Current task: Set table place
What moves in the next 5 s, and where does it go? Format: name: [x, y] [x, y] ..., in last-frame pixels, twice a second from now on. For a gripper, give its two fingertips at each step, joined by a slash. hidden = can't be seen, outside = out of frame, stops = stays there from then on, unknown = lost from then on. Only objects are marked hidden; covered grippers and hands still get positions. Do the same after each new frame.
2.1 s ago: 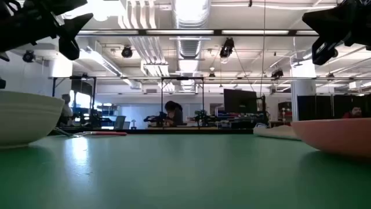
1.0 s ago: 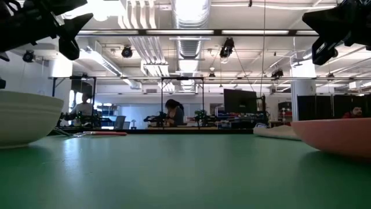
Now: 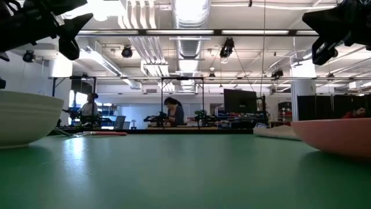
robot's left gripper: [94, 16]/[89, 6] [94, 16]/[89, 6] [94, 16]/[89, 6] [94, 16]/[89, 6] [94, 16]/[89, 6] outside outside outside outside [121, 2]/outside [141, 7]/outside
robot's right gripper: [304, 18]/[304, 18] [304, 18]/[304, 18] [304, 18]/[304, 18] [304, 18]/[304, 18] [304, 17]/[304, 17] outside outside outside outside outside outside

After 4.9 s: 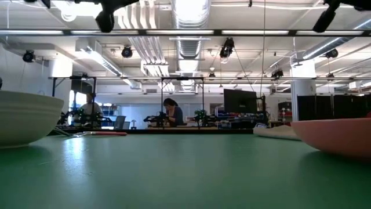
shallow orange plate: [348, 137] [348, 137] [348, 137] [348, 137] [348, 137] [348, 137] [344, 137] [315, 137] [242, 135] [192, 133] [194, 132]
robot's left gripper: outside [117, 48]/[119, 42] [134, 52]/[136, 46] [136, 61]/[137, 55] [136, 64]/[137, 58] [136, 64]/[137, 58] [136, 64]/[137, 58] [135, 63]/[137, 57] [125, 54]/[127, 47] [105, 69]/[107, 61] [109, 67]/[111, 60]
robot's right gripper: outside [288, 5]/[289, 5] [326, 62]/[327, 63] outside outside outside outside [326, 136]/[326, 136] [243, 138]/[243, 138] [213, 129]/[213, 129] [214, 130]/[215, 130]

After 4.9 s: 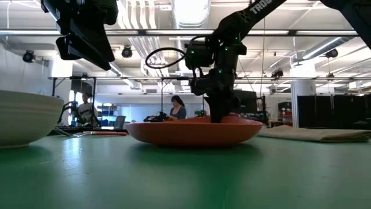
white ribbed bowl: [20, 118] [20, 118] [20, 118] [20, 118] [20, 118] [20, 118] [21, 118] [29, 113] [88, 86] [160, 72] [189, 85]
robot's left gripper: [109, 67]/[111, 60] [112, 65]/[115, 57] [116, 33]/[118, 23] [44, 53]/[42, 49] [41, 88]/[37, 85] [22, 97]/[14, 93] [15, 117]/[8, 116] [26, 121]/[25, 121] [89, 78]/[89, 78] [156, 81]/[156, 81] [176, 101]/[176, 101]
robot's right gripper: [216, 130]/[216, 130] [215, 128]/[219, 129] [207, 84]/[212, 87] [214, 83]/[219, 86] [217, 88]/[222, 91] [217, 88]/[222, 91] [214, 87]/[220, 90] [214, 86]/[220, 89] [221, 65]/[227, 69] [252, 77]/[259, 80] [264, 76]/[272, 80]

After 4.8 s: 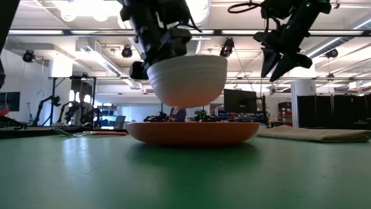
white ribbed bowl: [188, 81] [190, 92] [192, 104] [194, 116] stops
robot's left gripper: [173, 94]/[173, 94] [177, 114]/[177, 114] [177, 114]/[177, 114] [176, 113]/[179, 111] [161, 87]/[164, 85] [132, 68]/[135, 66] [102, 90]/[106, 90] [83, 109]/[86, 109] [90, 117]/[92, 117] [101, 121]/[103, 120] [92, 127]/[94, 127]
robot's right gripper: [263, 78]/[270, 81] [265, 80]/[272, 83] [264, 82]/[271, 86] [262, 81]/[270, 85] [260, 80]/[267, 84] [231, 71]/[236, 78] [208, 61]/[213, 68] [215, 65]/[219, 72] [220, 74]/[225, 80] stops

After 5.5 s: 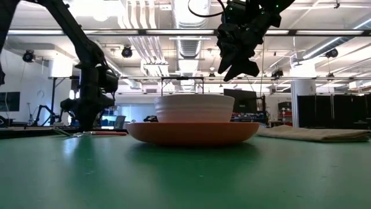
spoon with wooden handle: [93, 134] [93, 134] [93, 134] [93, 134] [93, 134] [101, 126] [137, 99] [176, 79] [181, 75] [180, 82] [184, 93]
robot's left gripper: [85, 131]/[88, 131] [90, 126]/[93, 126] [86, 130]/[89, 129] [86, 136]/[87, 136] [86, 136]/[86, 136] [102, 124]/[102, 124] [136, 100]/[136, 100] [182, 77]/[182, 77] [182, 75]/[182, 75] [179, 92]/[179, 92] [178, 100]/[178, 100]
robot's right gripper: [220, 74]/[225, 81] [220, 74]/[224, 81] [219, 74]/[224, 80] [219, 74]/[224, 80] [219, 75]/[224, 81] [219, 75]/[224, 81] [235, 83]/[238, 87] [248, 79]/[251, 82] [273, 86]/[276, 90] [262, 80]/[264, 84] [262, 81]/[264, 85]

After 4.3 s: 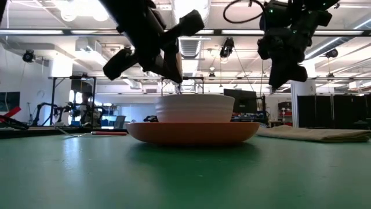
spoon with wooden handle: [179, 78] [183, 89] [187, 99] [189, 105] [190, 106] [190, 106] [190, 107] [184, 107] [183, 107] [180, 106] [177, 105]
robot's left gripper: [180, 82]/[180, 82] [178, 100]/[178, 100] [176, 102]/[179, 101] [168, 92]/[179, 88] [194, 54]/[200, 50] [203, 80]/[203, 80] [200, 90]/[200, 89] [181, 96]/[181, 95] [186, 80]/[186, 80] [162, 79]/[163, 79] [174, 93]/[175, 93]
robot's right gripper: [271, 85]/[273, 89] [262, 80]/[264, 84] [261, 81]/[263, 85] [261, 82]/[263, 86] [264, 88]/[267, 92] [262, 88]/[264, 90] [260, 87]/[262, 90] [259, 87]/[262, 90] [259, 87]/[261, 90] [238, 81]/[240, 84] [225, 69]/[226, 71]

